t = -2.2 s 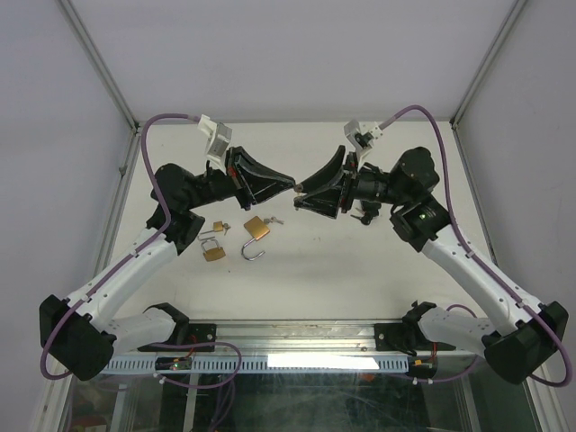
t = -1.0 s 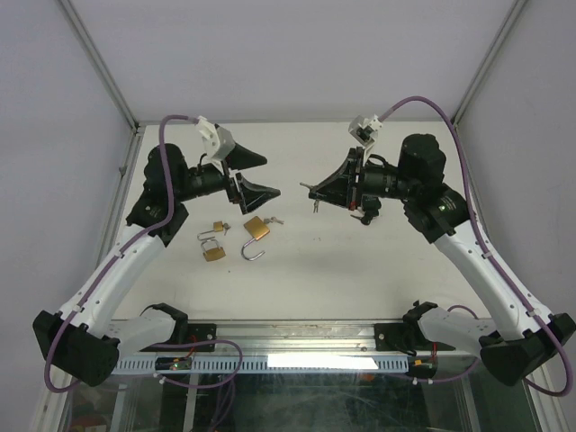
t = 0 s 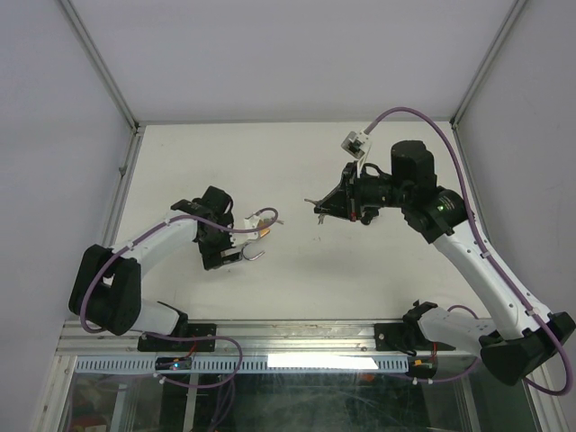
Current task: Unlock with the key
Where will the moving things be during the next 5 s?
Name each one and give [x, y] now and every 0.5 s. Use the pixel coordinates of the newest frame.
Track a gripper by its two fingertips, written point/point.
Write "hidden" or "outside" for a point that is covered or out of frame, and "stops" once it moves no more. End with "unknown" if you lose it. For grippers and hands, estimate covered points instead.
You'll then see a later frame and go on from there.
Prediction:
small silver keys on a ring: [319, 208] [319, 208] [322, 207] [337, 202] [341, 212] [334, 206] [326, 201] stops
brass padlock with long closed shackle: hidden [214, 250] [229, 220] [216, 171] hidden hidden [201, 169] [201, 169] [202, 169] [206, 171] [206, 175]
robot's left gripper: [212, 242]/[217, 267] [216, 245]/[218, 255] [243, 202]/[246, 211] [271, 151]/[266, 165] [277, 201]/[277, 201] [227, 160]/[249, 175] [187, 158]/[213, 164] [195, 176]/[216, 180] [193, 174]/[217, 179] [190, 144]/[207, 151] [189, 154]/[204, 160]
robot's right gripper: [315, 208]/[316, 208] [316, 207]/[316, 207] [318, 206]/[318, 206] [334, 202]/[334, 201] [337, 211]/[337, 210] [330, 205]/[330, 205] [322, 201]/[323, 200] stops

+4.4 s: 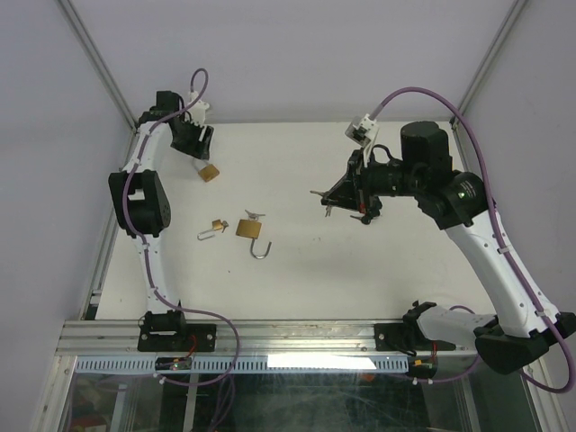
small silver keys on a ring: [325, 200] [325, 200] [325, 200] [325, 200] [325, 200] [325, 201] [325, 201] [322, 209] [317, 217] [321, 218] [326, 220]
brass padlock with long closed shackle: [206, 170] [206, 175] [206, 180] [206, 181] [206, 181] [205, 183] [202, 190] [202, 203] hidden [261, 281] [259, 281]
robot's left gripper: [193, 152]/[209, 158] [189, 153]/[204, 159] [193, 162]/[208, 171] [202, 160]/[211, 182] [213, 170]/[215, 193] [216, 181]/[215, 194] [214, 187]/[213, 201] [214, 178]/[214, 195] [260, 233]/[258, 253] [269, 277]/[269, 293] [270, 269]/[264, 299]
robot's right gripper: [323, 199]/[323, 199] [323, 199]/[323, 199] [322, 199]/[323, 199] [323, 199]/[323, 199] [322, 200]/[322, 200] [322, 200]/[322, 200] [323, 201]/[323, 200] [322, 204]/[322, 204] [314, 216]/[314, 216] [319, 218]/[319, 218] [323, 219]/[323, 219]

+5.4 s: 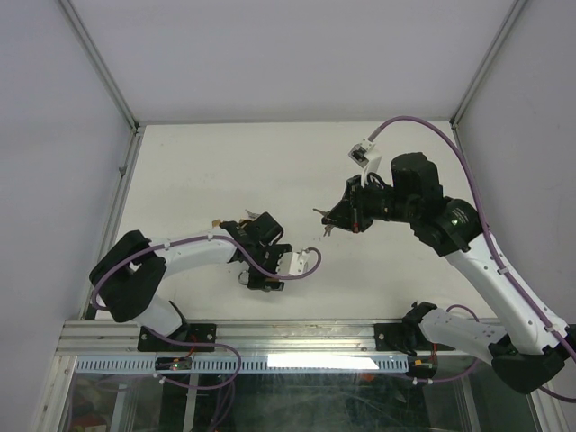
small silver keys on a ring: [327, 220] [329, 221] [315, 226] [308, 224] [308, 217] [308, 213] stops
brass padlock with long closed shackle: [259, 281] [259, 281] [271, 234] [277, 210] [280, 204] [282, 200] [282, 200] [282, 200] [282, 199] [281, 198] [280, 195]
robot's left gripper: [274, 269]/[269, 291] [274, 273]/[270, 289] [279, 224]/[280, 244] [285, 192]/[287, 212] [287, 190]/[288, 209] stops
robot's right gripper: [324, 219]/[324, 219] [327, 221]/[327, 221] [317, 236]/[318, 236] [307, 223]/[308, 222] [308, 216]/[308, 215] [306, 213]/[306, 213] stops

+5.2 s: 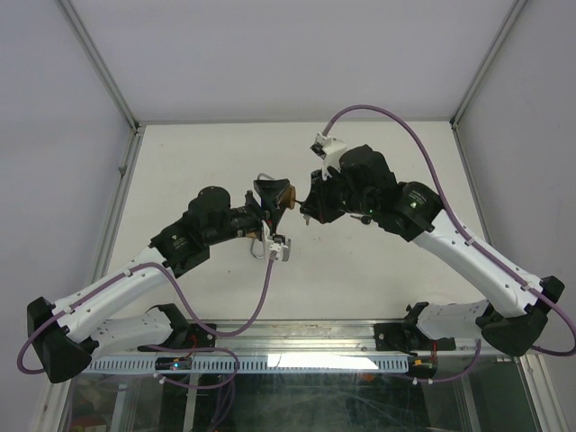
small silver keys on a ring: [305, 209] [305, 209] [321, 211] [325, 212] [327, 213] stops
brass padlock with long closed shackle: [280, 193] [279, 201] [277, 231] [265, 281] [274, 269] [275, 270] [275, 270] [275, 270] [273, 271] [271, 273] [269, 272]
robot's left gripper: [290, 186]/[288, 204] [287, 184]/[286, 202] [285, 226]/[281, 246] [275, 279]/[267, 293] [291, 257]/[278, 283] [248, 260]/[241, 273] [257, 269]/[247, 279] [257, 272]/[252, 275] [255, 275]/[254, 276] [252, 287]/[251, 288] [255, 282]/[255, 283]
robot's right gripper: [302, 208]/[302, 208] [296, 206]/[297, 206] [319, 209]/[320, 208] [323, 211]/[323, 211] stops

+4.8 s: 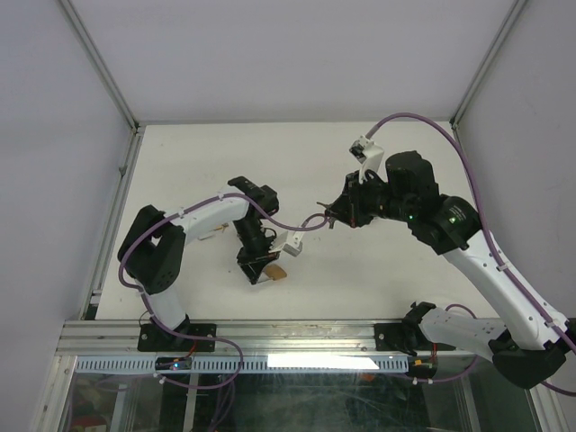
small silver keys on a ring: [329, 212] [331, 210] [332, 207] [331, 207] [331, 208] [332, 208] [333, 208] [337, 203] [344, 197] [336, 197] [333, 200]
brass padlock with long closed shackle: [270, 274] [266, 268] [261, 262] [261, 262] [261, 262] [261, 262] [262, 265] [273, 204] hidden hidden [337, 288]
robot's left gripper: [255, 283]/[255, 284] [257, 270]/[257, 270] [263, 262]/[263, 263] [267, 251]/[268, 262] [268, 246]/[263, 272] [268, 254]/[263, 271] [265, 260]/[262, 270] [277, 171]/[279, 181] [287, 156]/[281, 169] [298, 234]/[297, 238] [295, 245]/[294, 254]
robot's right gripper: [327, 211]/[327, 211] [325, 206]/[325, 206] [329, 204]/[329, 204] [329, 204]/[329, 204] [328, 206]/[328, 206] [329, 207]/[330, 207] [330, 207]/[331, 207] [337, 204]/[338, 204] [338, 190]/[339, 189] [333, 193]/[333, 192] [331, 192]/[331, 191]

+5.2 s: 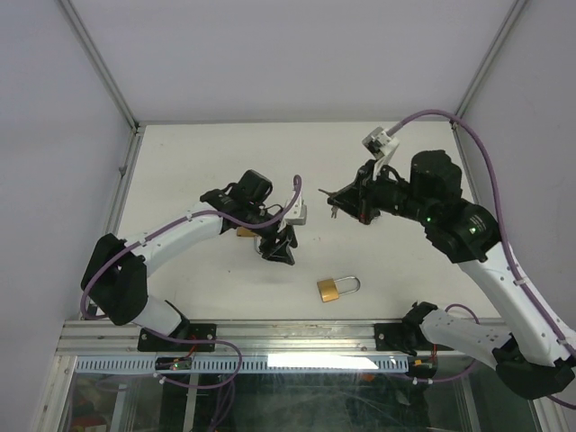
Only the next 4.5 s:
small silver keys on a ring: [332, 201] [349, 249] [359, 292] [345, 272] [350, 263] [362, 261] [377, 255] [376, 232] [361, 232] [359, 221]
robot's left gripper: [297, 246]/[294, 262] [295, 247]/[293, 267] [315, 254]/[312, 267] [320, 270]/[314, 283] [311, 270]/[295, 295] [344, 270]/[315, 285] [346, 285]/[315, 296] [345, 287]/[315, 298] [340, 292]/[313, 302] [340, 217]/[318, 247]
robot's right gripper: [329, 198]/[329, 198] [344, 240]/[345, 240] [361, 298]/[362, 298] [342, 268]/[343, 268] [350, 251]/[350, 251] [363, 260]/[364, 260] [377, 258]/[377, 258] [375, 231]/[376, 231] [358, 228]/[358, 228] [356, 216]/[356, 216]

